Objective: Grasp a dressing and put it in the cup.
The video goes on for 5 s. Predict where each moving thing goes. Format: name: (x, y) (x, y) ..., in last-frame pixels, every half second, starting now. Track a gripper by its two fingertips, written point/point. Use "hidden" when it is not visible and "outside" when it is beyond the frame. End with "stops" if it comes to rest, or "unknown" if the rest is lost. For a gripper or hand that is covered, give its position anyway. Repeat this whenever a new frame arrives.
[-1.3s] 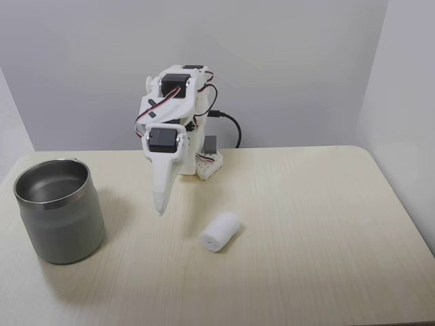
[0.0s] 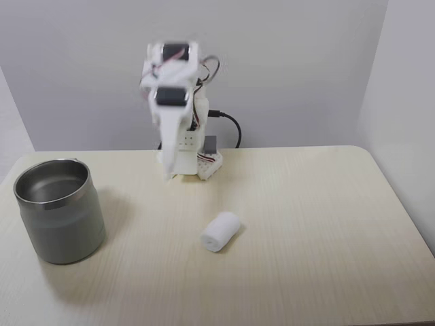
white gauze roll: (220, 232) (220, 232) (220, 232) (220, 232) (218, 231) (214, 206) (199, 166) (129, 135) (58, 132) (36, 151) (43, 170)
white robot gripper: (168, 176)/(167, 180) (171, 145)/(210, 163) (185, 153)/(239, 176) (208, 212)/(246, 231) (207, 226)/(233, 241) (204, 205)/(224, 218) (190, 164)/(208, 178) (126, 134)/(130, 147) (63, 137)/(51, 146) (42, 154)/(24, 162) (49, 162)/(24, 170)

